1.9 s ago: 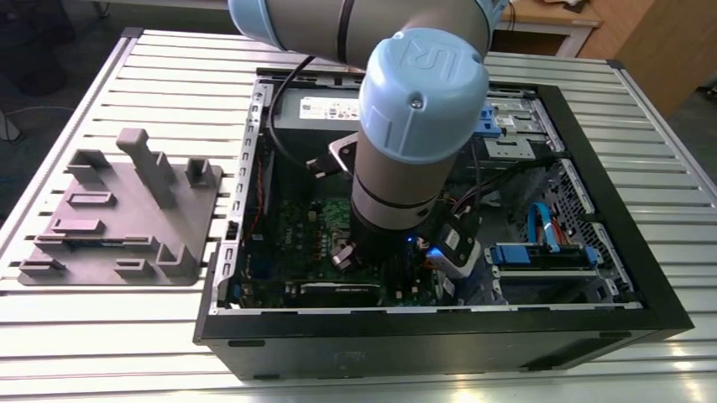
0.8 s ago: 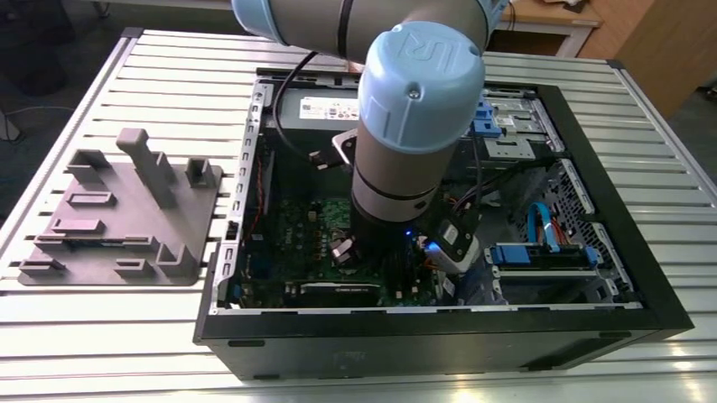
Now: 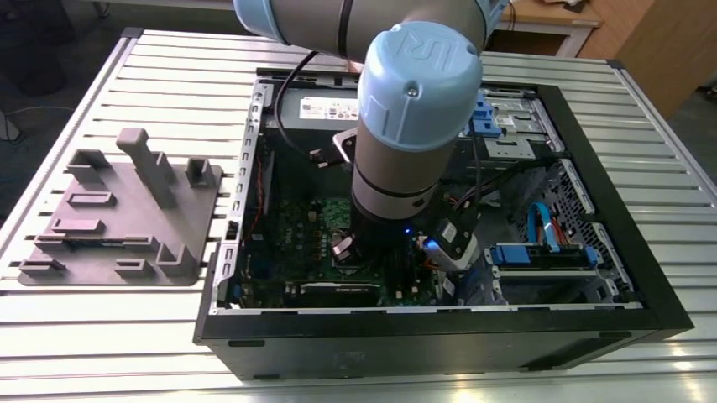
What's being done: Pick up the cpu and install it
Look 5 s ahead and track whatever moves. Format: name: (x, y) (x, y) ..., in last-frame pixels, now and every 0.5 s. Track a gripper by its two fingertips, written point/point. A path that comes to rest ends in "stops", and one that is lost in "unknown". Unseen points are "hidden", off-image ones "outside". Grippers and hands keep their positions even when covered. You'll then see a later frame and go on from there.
gripper: (377, 263)/(377, 264) (377, 266)/(377, 266) (379, 268)/(379, 268) (381, 268)/(381, 268) (381, 268)/(381, 268) (382, 266)/(382, 267) (383, 264)/(382, 264) (383, 263)/(383, 263) (381, 262)/(380, 262) (373, 257)/(373, 257) (361, 254)/(361, 254)

